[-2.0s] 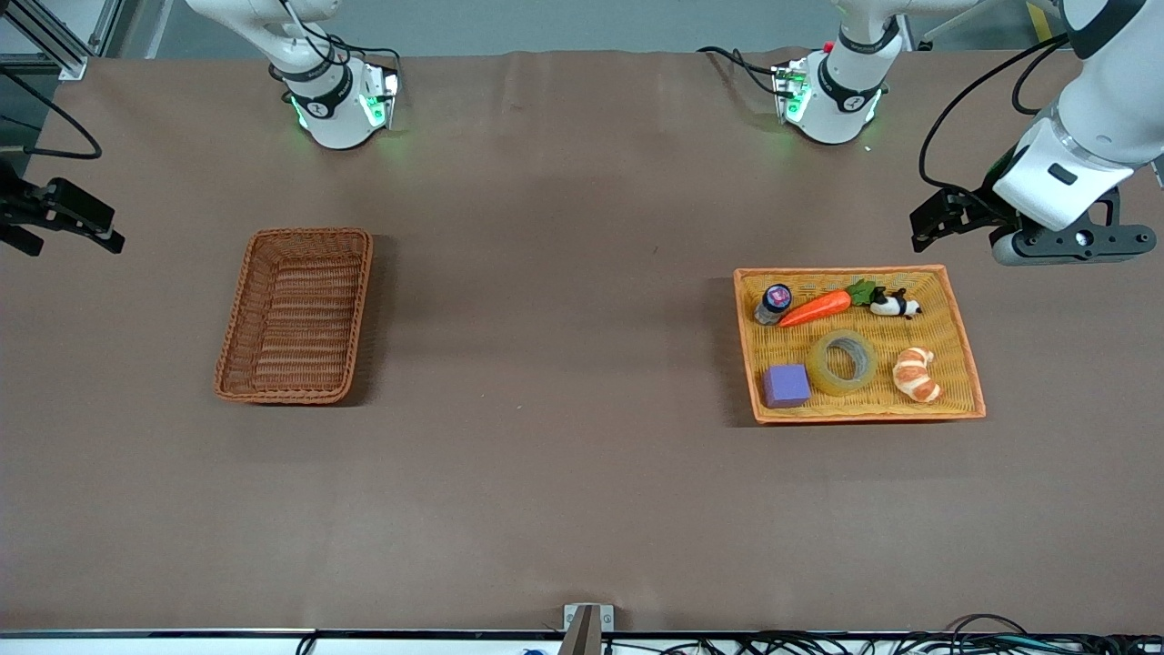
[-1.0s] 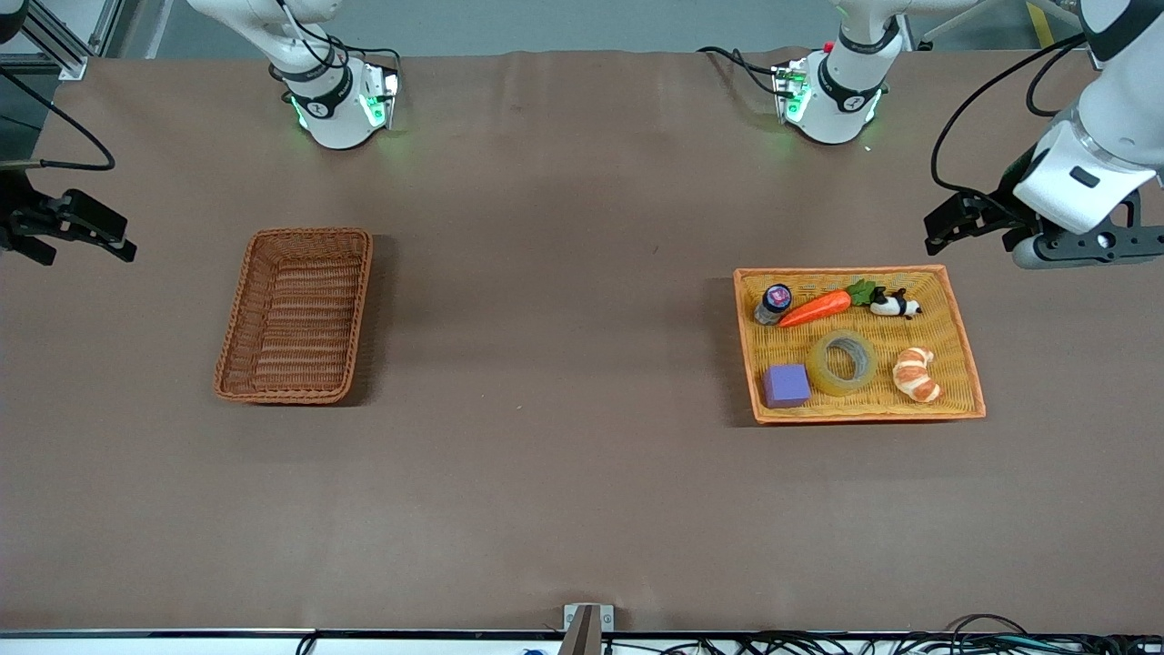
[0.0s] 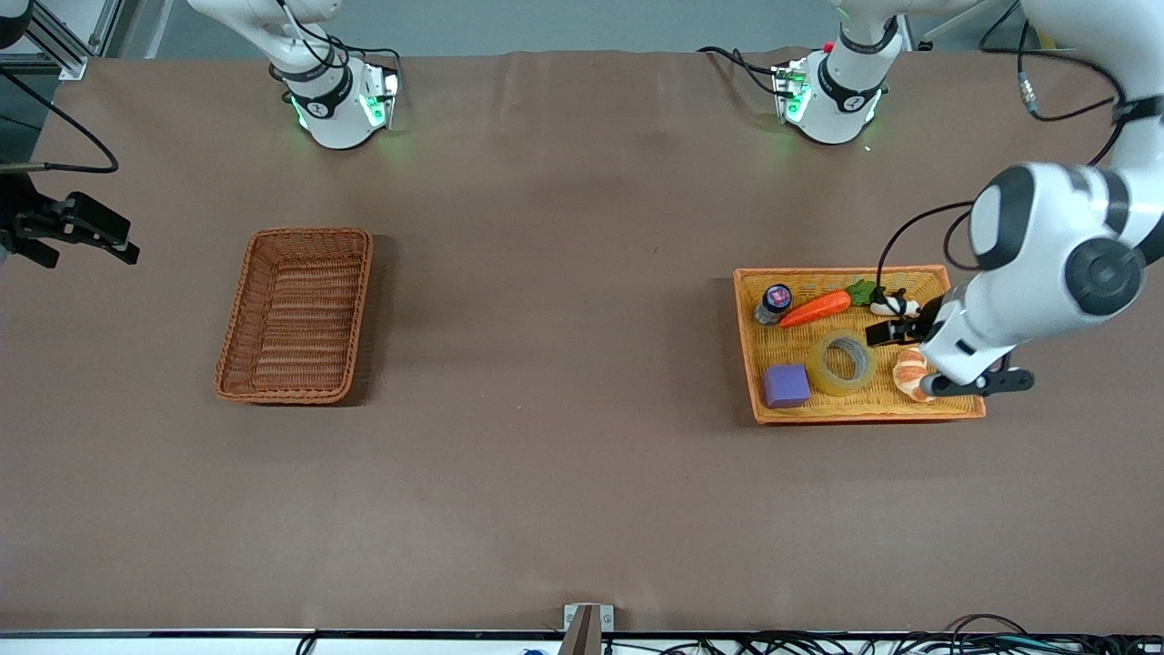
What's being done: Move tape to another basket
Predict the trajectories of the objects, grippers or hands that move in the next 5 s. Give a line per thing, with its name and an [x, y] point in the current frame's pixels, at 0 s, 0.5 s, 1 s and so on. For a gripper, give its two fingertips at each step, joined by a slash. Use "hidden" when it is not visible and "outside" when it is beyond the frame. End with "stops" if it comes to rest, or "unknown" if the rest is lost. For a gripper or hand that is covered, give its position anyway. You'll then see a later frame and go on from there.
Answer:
yellow tape roll: [840, 362] [840, 362] [840, 362] [840, 362] [850, 361] [782, 356] [631, 329] [549, 316] [517, 318] [511, 329] [511, 329]
robot's left gripper: [873, 341]/[929, 336] [838, 368]/[889, 364] [836, 358]/[885, 356] [842, 359]/[866, 357] [864, 360]/[875, 359] [827, 359]/[840, 358] [634, 321]/[647, 321] [554, 323]/[566, 324] [528, 320]/[540, 321] [504, 329]/[538, 331] [557, 308]/[612, 306]
robot's right gripper: [58, 260]/[133, 257] [61, 263]/[135, 260] [61, 263]/[135, 260] [62, 263]/[136, 260] [63, 263]/[136, 260] [63, 263]/[136, 260] [64, 264]/[137, 261] [65, 265]/[138, 262] [67, 266]/[139, 263] [81, 272]/[151, 268] [174, 296]/[239, 285]

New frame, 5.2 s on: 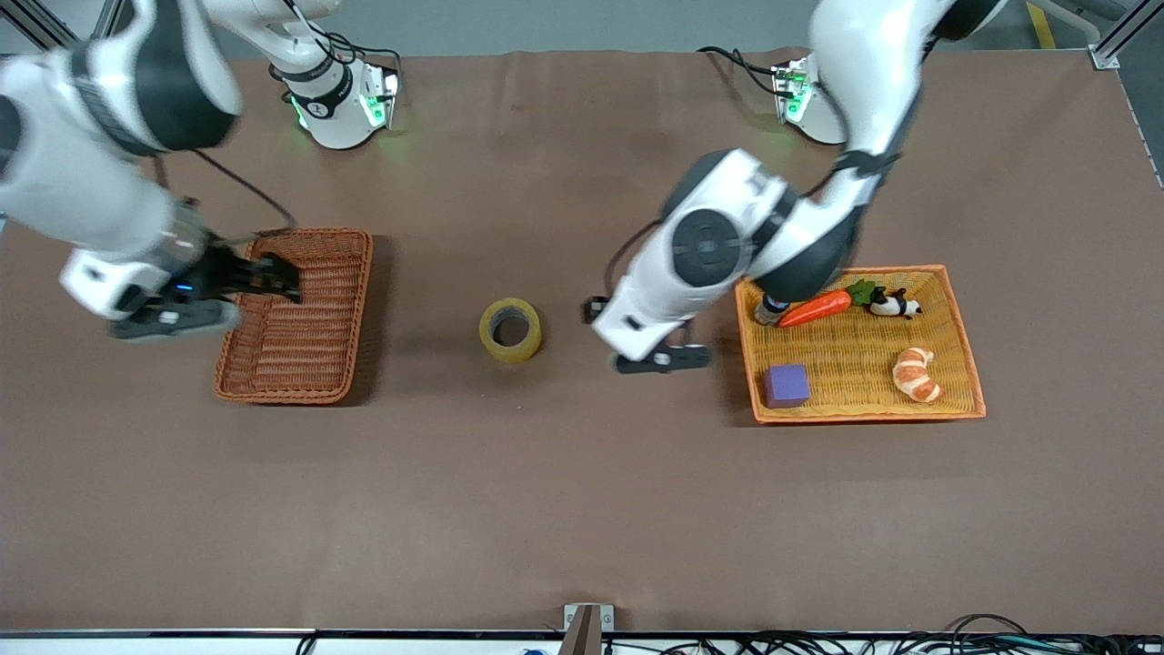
yellow tape roll: [511, 329] [511, 329] [511, 329] [511, 329] [512, 329] [510, 328] [459, 332] [314, 320] [287, 315] [300, 313] [304, 318]
robot's left gripper: [600, 319]/[658, 314] [768, 302]/[832, 298] [848, 288]/[918, 288] [899, 291]/[968, 290] [914, 278]/[983, 274] [918, 280]/[986, 276] [910, 263]/[977, 260] stops
robot's right gripper: [235, 308]/[297, 298] [395, 306]/[450, 306] [452, 314]/[501, 319] [461, 316]/[508, 320] [469, 320]/[511, 324] [485, 327]/[495, 328] [431, 331]/[442, 332] [278, 323]/[291, 322] [256, 319]/[268, 318] [267, 316]/[278, 314] [250, 323]/[288, 317]

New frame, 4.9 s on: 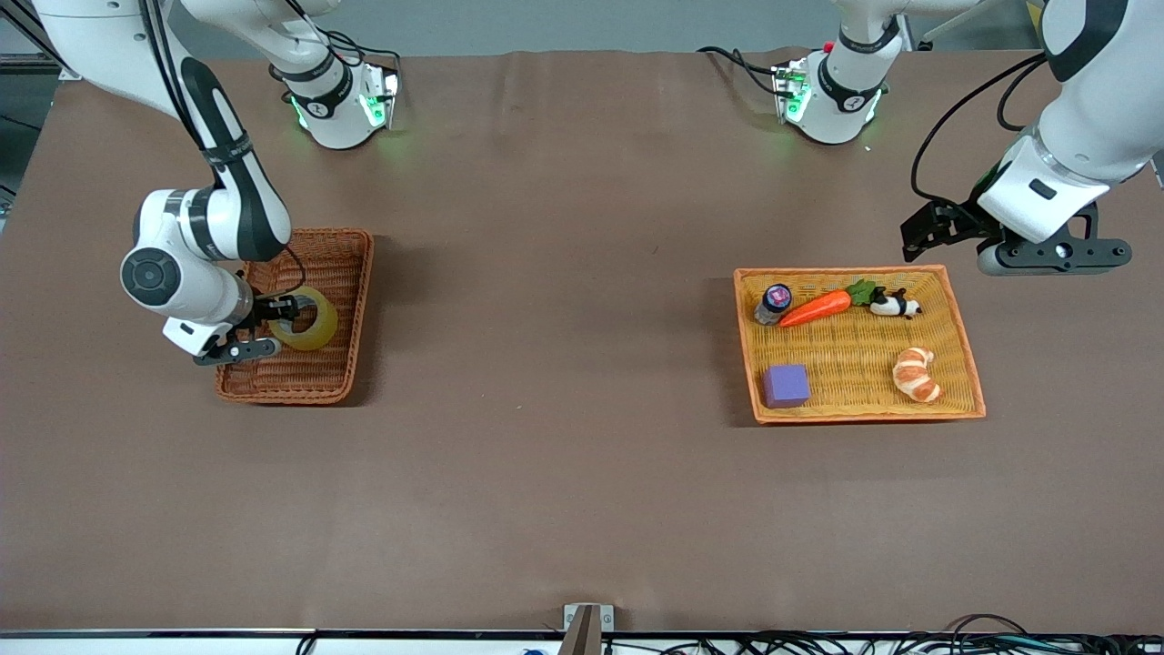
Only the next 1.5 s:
robot's right gripper: [258, 320]/[287, 315] [196, 342]/[254, 333] [120, 320]/[191, 315] [53, 249]/[132, 246]

